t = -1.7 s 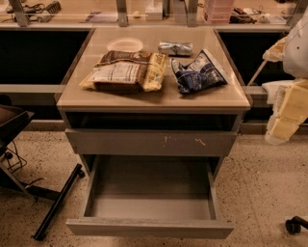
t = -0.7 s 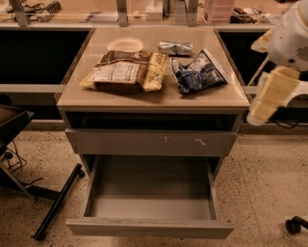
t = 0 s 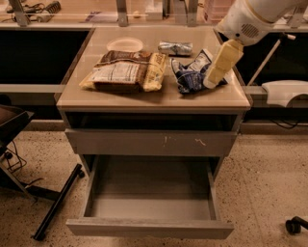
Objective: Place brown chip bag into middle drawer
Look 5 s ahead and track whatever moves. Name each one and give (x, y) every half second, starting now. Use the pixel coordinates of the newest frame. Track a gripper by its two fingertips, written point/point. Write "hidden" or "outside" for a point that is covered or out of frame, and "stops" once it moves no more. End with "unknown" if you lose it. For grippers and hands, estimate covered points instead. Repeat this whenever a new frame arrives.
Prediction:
robot gripper: (208, 85)/(208, 75) (208, 82)/(208, 73) (191, 70)/(192, 61) (153, 52)/(155, 43) (137, 49)/(140, 39) (129, 54)/(131, 42) (112, 59)/(115, 44) (111, 78)/(110, 49) (115, 87)/(112, 52) (119, 89)/(116, 57) (123, 92)/(120, 62)

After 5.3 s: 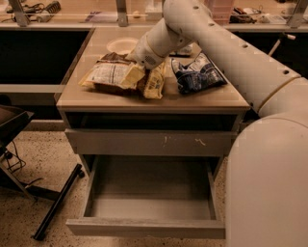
brown chip bag: (125, 75) (124, 76) (135, 69) (152, 57) (169, 45) (178, 58) (156, 100) (139, 146) (145, 177) (146, 182) (150, 198)
robot gripper: (124, 86)/(122, 66) (123, 84)/(122, 69) (133, 73)/(132, 60) (148, 59)/(147, 46) (164, 44)/(163, 32) (173, 59)/(172, 45) (157, 98)/(156, 84) (142, 144)/(142, 130) (150, 177)/(151, 163) (150, 182)/(151, 168) (153, 198)/(154, 185)

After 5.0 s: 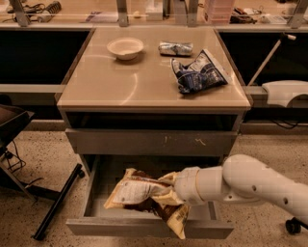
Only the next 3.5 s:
brown chip bag: (150, 198) (156, 195) (161, 179) (163, 180) (171, 188) (174, 193) stops
robot gripper: (153, 198)/(154, 185) (158, 195)/(159, 183) (163, 178)/(163, 168) (165, 178)/(166, 169) (171, 187)/(172, 178) (174, 194)/(176, 184) (175, 194)/(176, 184) (174, 196)/(180, 181)

